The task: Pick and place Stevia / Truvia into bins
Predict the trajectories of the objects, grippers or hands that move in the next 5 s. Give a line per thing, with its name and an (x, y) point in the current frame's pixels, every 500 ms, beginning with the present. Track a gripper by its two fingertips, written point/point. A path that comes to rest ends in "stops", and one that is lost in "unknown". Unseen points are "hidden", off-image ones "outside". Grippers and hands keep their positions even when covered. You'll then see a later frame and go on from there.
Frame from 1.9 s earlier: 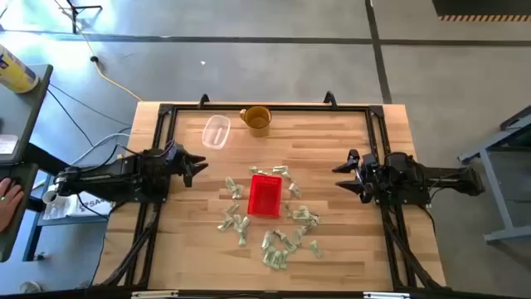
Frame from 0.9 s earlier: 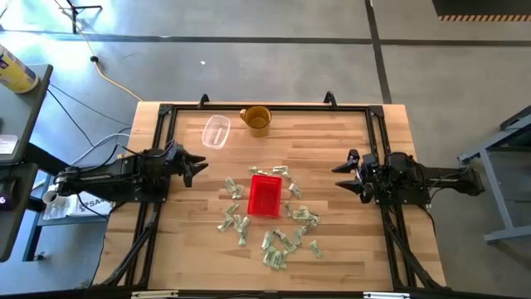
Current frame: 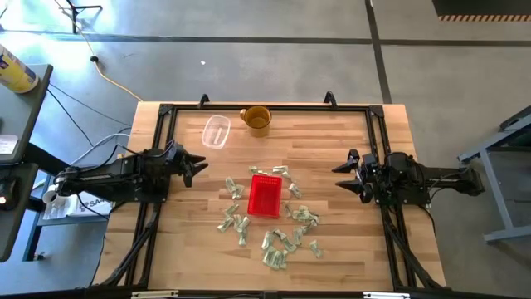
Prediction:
robot's left gripper: (205, 159)/(208, 165) (205, 159)/(208, 165) (205, 155)/(208, 161) (197, 135)/(202, 140) (199, 135)/(202, 140) (200, 137)/(201, 137) (201, 138)/(202, 138) (198, 135)/(195, 135) (218, 154)/(222, 155) (225, 178)/(232, 180) (221, 178)/(233, 182)
robot's right gripper: (336, 183)/(332, 171) (336, 183)/(332, 171) (336, 183)/(332, 171) (333, 164)/(336, 150) (345, 151)/(348, 138) (356, 136)/(356, 128) (363, 135)/(357, 130) (361, 138)/(353, 134) (335, 147)/(341, 144) (338, 151)/(346, 149) (339, 151)/(348, 149)

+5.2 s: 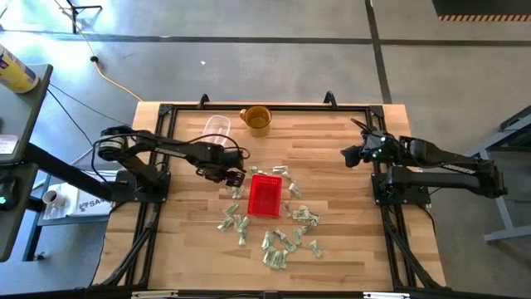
green sweetener packet: (231, 184) (231, 185) (247, 184) (266, 183) hidden hidden (264, 191) (261, 191) (258, 190) stops
green sweetener packet: (295, 190) (295, 190) (295, 190) (295, 190) (295, 190) (295, 190) (295, 190) (286, 185) (277, 181) (271, 182) (267, 188)
robot's left gripper: (222, 180)/(233, 183) (228, 181)/(228, 181) (250, 162)/(251, 162) (268, 173)/(268, 174) (261, 190)/(261, 191) (256, 191)/(261, 199) (235, 184)/(241, 195) (230, 182)/(235, 191) (233, 175)/(238, 183) (219, 180)/(223, 187) (221, 177)/(225, 183)
robot's right gripper: (340, 151)/(349, 148) (341, 150)/(350, 147) (341, 150)/(350, 147) (338, 154)/(347, 151) (322, 175)/(326, 166) (305, 193)/(309, 183) (294, 193)/(299, 183) (293, 192)/(294, 191) (277, 188)/(277, 187) (260, 191)/(261, 189) (257, 164)/(260, 160)

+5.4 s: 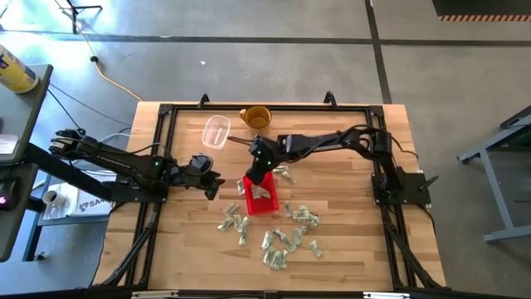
red plastic basket: (261, 194) (267, 212) stops
green sweetener packet: (256, 191) (261, 208) stops
green sweetener packet: (264, 193) (270, 210) stops
green sweetener packet: (288, 176) (288, 176) hidden hidden hidden hidden (272, 206) stops
robot's left gripper: (221, 175)/(225, 181) (220, 174)/(225, 180) (220, 174)/(225, 180) (220, 174)/(225, 179) (220, 172)/(225, 178) (220, 172)/(225, 178) (220, 182)/(225, 188) (228, 177)/(232, 184) (233, 182)/(240, 186) (238, 182)/(245, 185) (239, 183)/(239, 183)
robot's right gripper: (254, 171)/(255, 170) (262, 178)/(263, 177) (292, 172)/(295, 161) (286, 177)/(290, 166) (292, 182)/(293, 178) (274, 175)/(275, 175) (270, 209)/(272, 203) (290, 204)/(299, 192) (317, 201)/(329, 191) (321, 192)/(332, 181) (351, 189)/(363, 180)

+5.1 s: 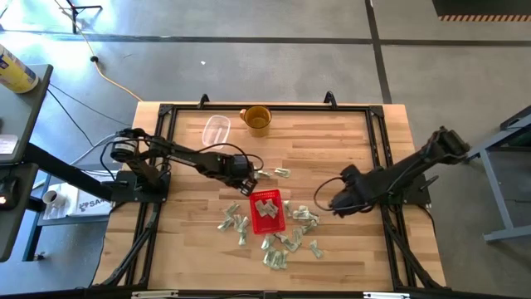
green sweetener packet: (282, 172) (282, 172) (282, 172) (282, 172) (282, 172) hidden hidden hidden hidden (270, 210) (271, 210)
robot's left gripper: (238, 183)/(239, 183) (259, 180)/(259, 180) (268, 211)/(269, 213) (253, 211)/(259, 218) (237, 201)/(241, 207) (225, 204)/(230, 209) (218, 208)/(221, 213) (218, 205)/(222, 210) (221, 207)/(231, 214) (222, 207)/(230, 213) (233, 204)/(233, 204)
robot's right gripper: (353, 189)/(366, 181) (353, 188)/(365, 180) (333, 199)/(340, 188) (316, 211)/(320, 197) (293, 183)/(298, 171) (281, 179)/(284, 167) (287, 176)/(287, 175) (269, 189)/(269, 188) (269, 209)/(271, 200) (301, 179)/(306, 165) (331, 174)/(341, 164)

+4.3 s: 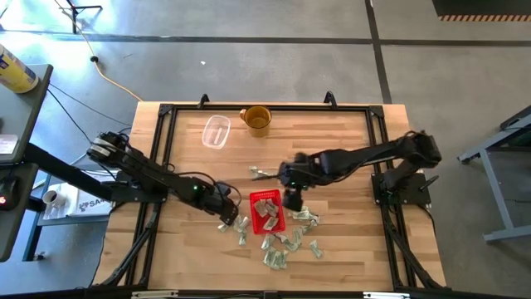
green sweetener packet: (226, 224) (226, 224) (226, 224) (226, 224) (226, 224) hidden hidden hidden hidden (267, 218) (267, 218)
robot's left gripper: (222, 208)/(231, 215) (227, 206)/(230, 208) (249, 190)/(249, 191) (263, 207)/(263, 207) (251, 211)/(255, 217) (222, 222)/(230, 230) (225, 223)/(232, 230) (222, 213)/(223, 213) (265, 205)/(266, 207) (262, 213)/(266, 219) (241, 223)/(245, 230)
robot's right gripper: (285, 192)/(289, 178) (321, 172)/(330, 161) (334, 176)/(343, 167) (334, 179)/(343, 169) (329, 188)/(337, 177) (319, 200)/(325, 188) (319, 201)/(325, 189) (319, 200)/(326, 188) (322, 197)/(328, 185) (323, 215)/(324, 201) (314, 239)/(308, 225)

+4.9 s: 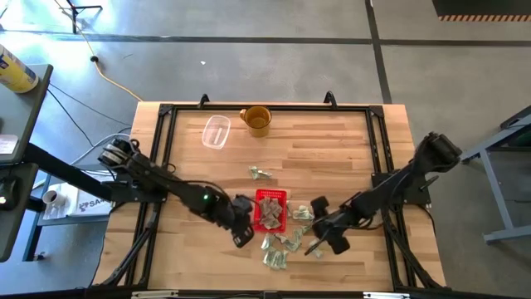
green sweetener packet: (261, 173) (261, 173) (261, 173) (261, 173) (261, 173) (261, 173) (261, 173) (261, 173) (265, 182) (270, 195) (274, 204)
robot's left gripper: (244, 222)/(248, 229) (232, 225)/(236, 232) (229, 224)/(233, 231) (226, 223)/(230, 228) (232, 204)/(239, 214) (247, 163)/(247, 172) (254, 163)/(252, 174) (254, 171)/(252, 177) (244, 179)/(244, 182) (268, 200)/(269, 201) (267, 201)/(270, 208)
robot's right gripper: (318, 238)/(312, 224) (312, 236)/(308, 228) (299, 216)/(299, 215) (280, 216)/(279, 211) (298, 213)/(298, 199) (319, 215)/(324, 200) (320, 213)/(326, 199) (321, 211)/(327, 198) (326, 200)/(332, 188) (333, 199)/(337, 190) (321, 187)/(325, 177)

